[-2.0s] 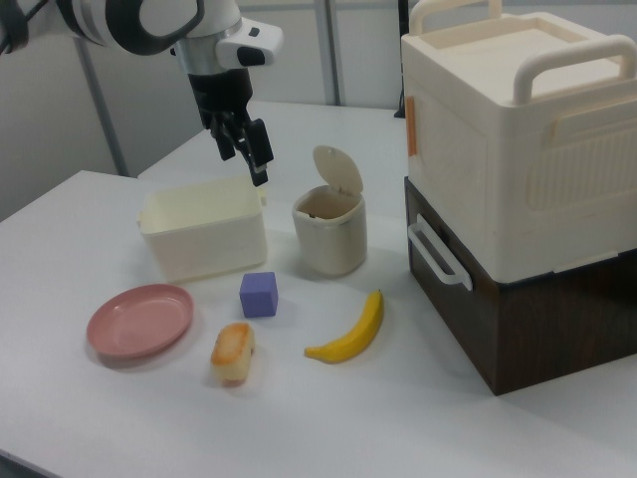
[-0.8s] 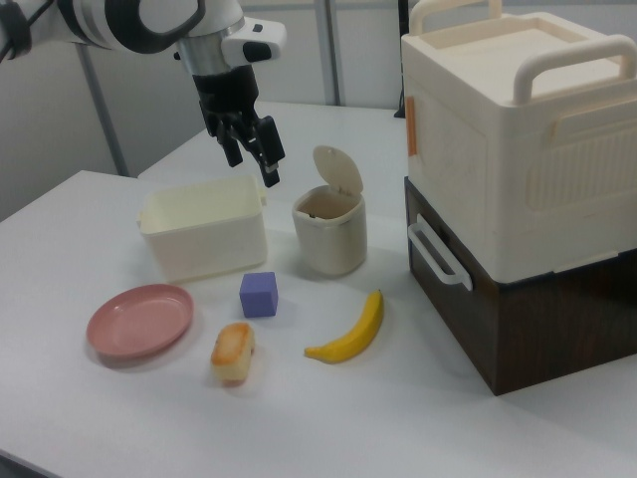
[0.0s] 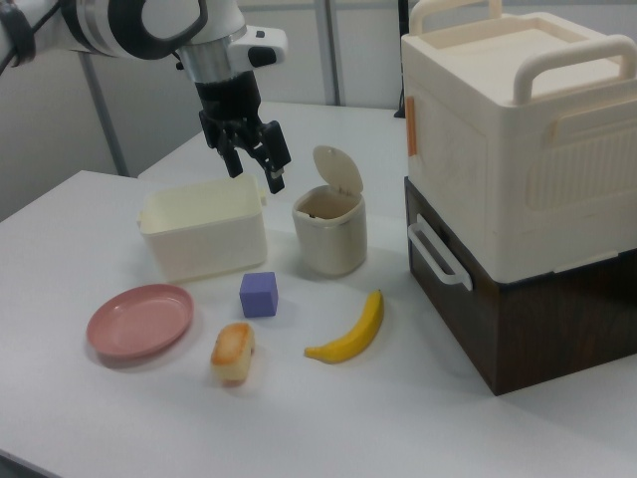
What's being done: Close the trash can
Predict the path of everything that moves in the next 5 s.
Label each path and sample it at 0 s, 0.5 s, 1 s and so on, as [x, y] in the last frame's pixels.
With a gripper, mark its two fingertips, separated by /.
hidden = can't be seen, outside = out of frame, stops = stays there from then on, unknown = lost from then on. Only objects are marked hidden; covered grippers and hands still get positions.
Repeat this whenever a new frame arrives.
gripper: [278, 189]/[240, 175] [278, 192]/[237, 181] [275, 195]/[234, 185] [272, 198]/[234, 190] [275, 198]/[272, 198] [309, 191]/[309, 191] [332, 151]/[332, 151] [334, 132]/[333, 132] [343, 122]/[343, 122] [349, 140]/[349, 140] [347, 144]/[347, 144]

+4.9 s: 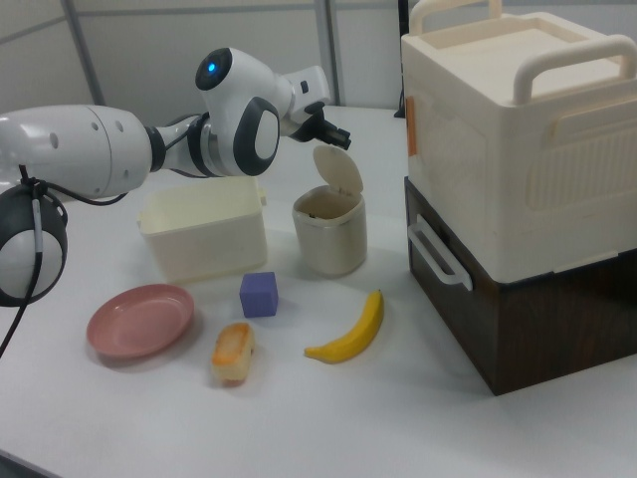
small cream trash can with lid: [331, 219] [330, 222] [328, 224] [327, 224] [327, 224] [327, 227] stops
gripper: [348, 144]/[347, 144] [345, 148]/[345, 148] [344, 158]/[344, 158] [343, 169]/[342, 169] [336, 163]/[336, 163] [330, 182]/[330, 182] [329, 203]/[329, 203] [325, 210]/[325, 210] [325, 218]/[325, 218] stops

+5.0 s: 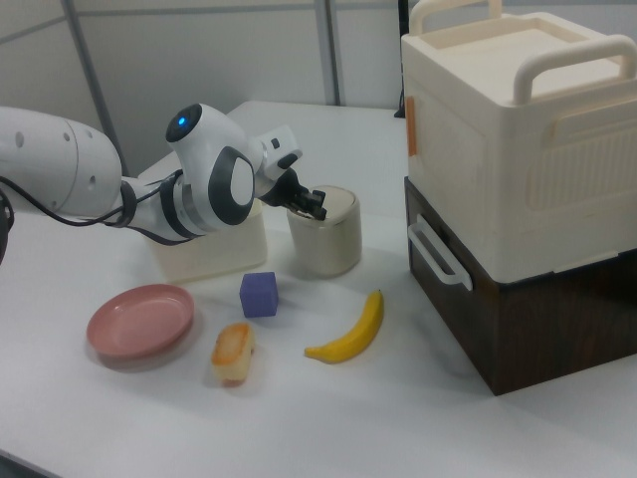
small cream trash can with lid: [324, 231] [326, 228] [326, 224] [326, 221] [326, 217] [326, 212] [327, 208] stops
gripper: [323, 215]/[323, 215] [325, 212]/[325, 212] [325, 201]/[324, 201] [324, 192]/[323, 192] [322, 197]/[322, 197] [327, 178]/[327, 178] [324, 176]/[324, 176] [323, 186]/[323, 186] [325, 190]/[325, 190] [325, 190]/[325, 190] [320, 180]/[320, 180]

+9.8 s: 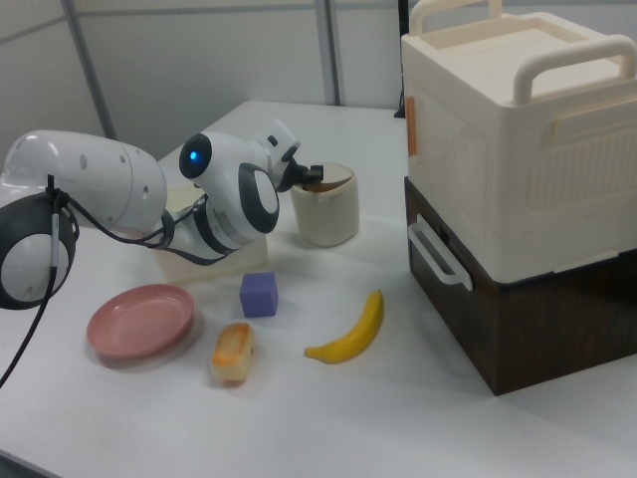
gripper: [318, 179]/[318, 179] [318, 179]/[318, 179] [318, 179]/[318, 179] [318, 179]/[318, 179] [318, 179]/[318, 179] [318, 179]/[318, 179] [318, 179]/[318, 179] [318, 179]/[318, 179] [318, 178]/[318, 178] [319, 166]/[319, 166] [320, 158]/[320, 158]

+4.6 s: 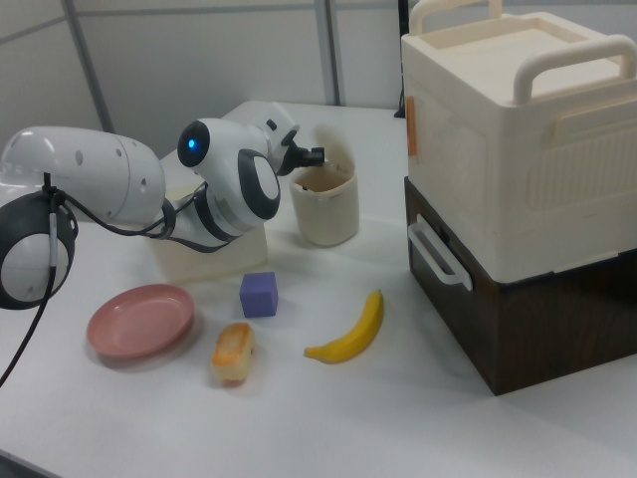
gripper: [320, 161]/[319, 161] [320, 158]/[320, 158] [321, 139]/[321, 139] [325, 104]/[325, 104] [322, 108]/[321, 108] [318, 119]/[317, 119] [319, 116]/[318, 116] [325, 100]/[324, 100] [333, 102]/[307, 98] [325, 127]/[289, 115] [310, 162]/[275, 148]

